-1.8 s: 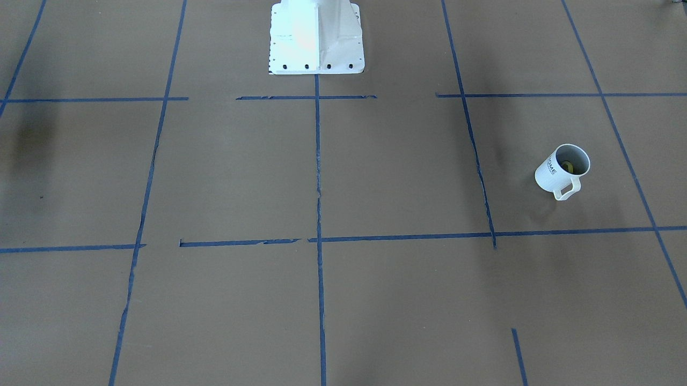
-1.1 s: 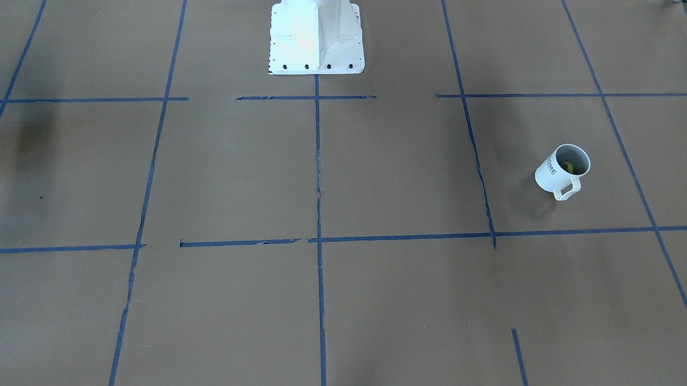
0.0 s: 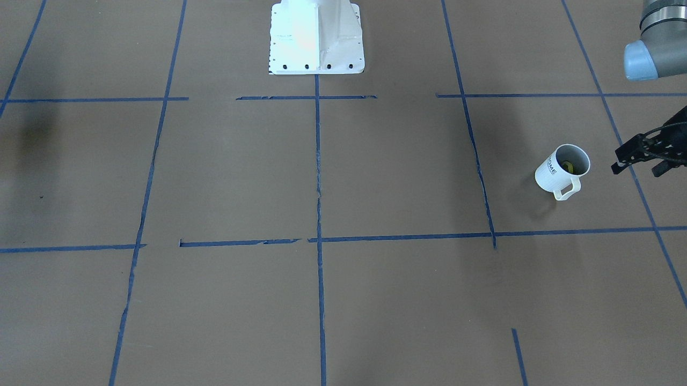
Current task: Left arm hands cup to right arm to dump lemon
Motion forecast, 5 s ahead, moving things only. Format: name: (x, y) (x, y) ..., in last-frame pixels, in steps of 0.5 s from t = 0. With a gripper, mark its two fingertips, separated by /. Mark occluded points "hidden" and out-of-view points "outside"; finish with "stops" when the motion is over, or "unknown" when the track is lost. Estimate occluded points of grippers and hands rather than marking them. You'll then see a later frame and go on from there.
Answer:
white mug: (562, 172) (562, 172) (562, 172) (561, 172) (559, 172) (556, 172) (499, 176) (438, 181) (386, 183) (350, 176) (328, 163)
lemon slice: (567, 168) (567, 168) (567, 168) (566, 168) (563, 168) (560, 167) (502, 173) (440, 179) (386, 180) (350, 173) (329, 159)
robot's left gripper: (652, 174)/(615, 171) (622, 167)/(587, 166) (606, 163)/(572, 163) (587, 163)/(579, 164) (584, 155)/(582, 155) (578, 159)/(577, 159) (547, 170)/(546, 171) (457, 170)/(456, 171) (396, 169)/(395, 170) (363, 159)/(362, 160) (342, 146)/(341, 147)
robot's right gripper: outside outside outside outside outside outside (12, 161)/outside (120, 172)/(81, 206) (207, 171)/(174, 203) (286, 144)/(255, 174) (314, 121)/(285, 148)

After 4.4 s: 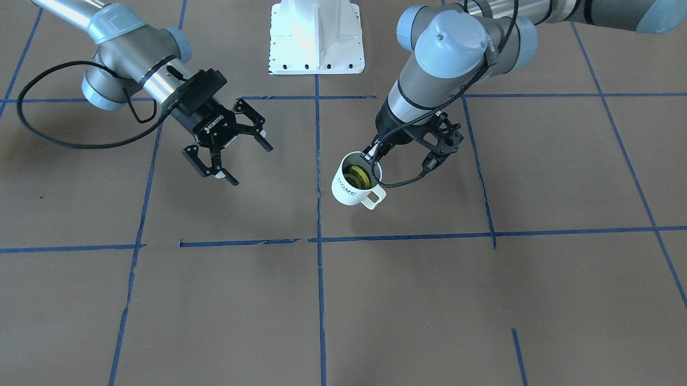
white mug: (357, 180) (333, 167) (321, 153) (311, 139) (304, 128) (302, 123) (299, 125) (274, 143) (210, 160) (128, 170) hidden
lemon slice: (357, 177) (334, 164) (322, 150) (311, 136) (304, 125) (303, 120) (300, 122) (275, 143) (212, 161) (133, 172) hidden
robot's left gripper: (372, 163)/(371, 164) (346, 149)/(345, 150) (337, 138)/(336, 139) (325, 122)/(324, 123) (318, 108)/(317, 109) (323, 98)/(310, 107) (365, 95)/(334, 113) (430, 132)/(395, 140) (495, 144)/(455, 140) (502, 142)/(462, 141) (495, 142)/(456, 144)
robot's right gripper: (269, 152)/(237, 184) (312, 124)/(282, 151) (315, 121)/(286, 148) (315, 121)/(286, 148) (315, 122)/(286, 148) (314, 122)/(289, 146) (314, 122)/(289, 146) (305, 134)/(277, 158) (247, 166)/(212, 189) (123, 162)/(81, 184) (26, 122)/outside

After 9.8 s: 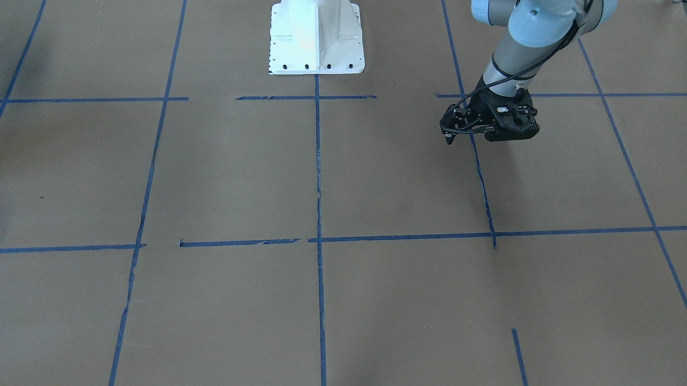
white mug: hidden hidden hidden hidden (80, 207) (199, 200) (253, 178) (304, 155) (322, 147) (326, 145) (327, 144)
robot's left gripper: (487, 140)/(449, 142) (487, 139)/(449, 141) (486, 138)/(448, 140) (460, 136)/(422, 137) (432, 135)/(394, 137) (431, 131)/(395, 140) (416, 125)/(382, 139) (400, 118)/(367, 132) (374, 111)/(340, 124) (369, 118)/(336, 132) (367, 129)/(335, 140)
robot's right gripper: outside outside outside outside (126, 211)/(85, 236) (220, 205)/(179, 223) (300, 168)/(264, 180) (323, 155)/(290, 167) (337, 151)/(305, 164) stops

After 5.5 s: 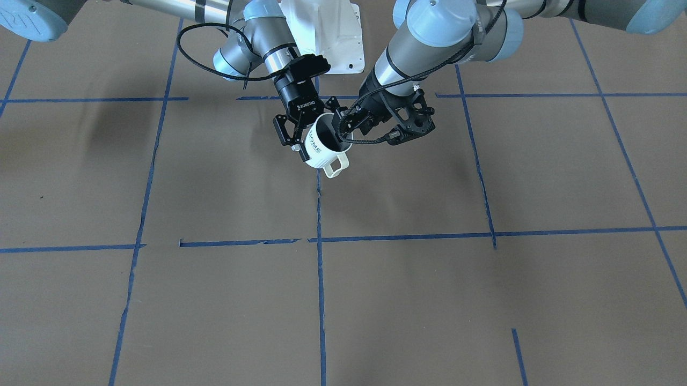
white mug: (327, 144) (327, 144) (327, 144) (327, 144) (327, 145) (333, 152) (343, 167) (354, 181) (387, 192) (452, 197) (511, 185)
robot's left gripper: (362, 132)/(337, 139) (354, 135)/(343, 138) (353, 134)/(342, 137) (348, 135)/(347, 136) (348, 135)/(346, 136) (346, 135)/(345, 135) (347, 137)/(346, 138) (356, 156)/(355, 157) (401, 186)/(400, 187) (476, 192)/(474, 192) (543, 173)/(541, 173)
robot's right gripper: (340, 147)/(308, 160) (340, 147)/(308, 160) (341, 147)/(309, 160) (338, 149)/(306, 162) (337, 148)/(303, 162) (337, 148)/(302, 162) (337, 147)/(303, 161) (337, 147)/(303, 161) (339, 145)/(304, 160) (343, 144)/(307, 160) (330, 173)/(292, 191)

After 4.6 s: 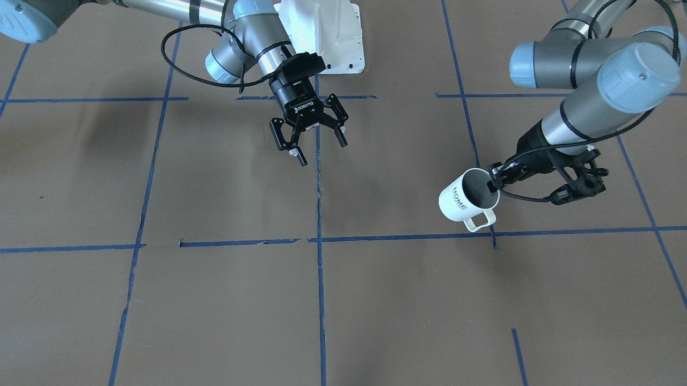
white mug: (469, 198) (526, 180) (583, 161) (581, 158) (561, 161) stops
robot's left gripper: (492, 189)/(491, 189) (560, 167)/(558, 167) (614, 151)/(612, 151) (614, 153)/(613, 153) (583, 154)/(581, 154) (585, 153)/(570, 152) (631, 147)/(594, 142) outside/(683, 118) outside outside outside
robot's right gripper: (343, 148)/(306, 166) (319, 182)/(281, 201) (245, 199)/(201, 215) (124, 198)/(73, 218) (64, 190)/(13, 210) (57, 186)/(6, 206) (12, 175)/outside outside outside outside outside

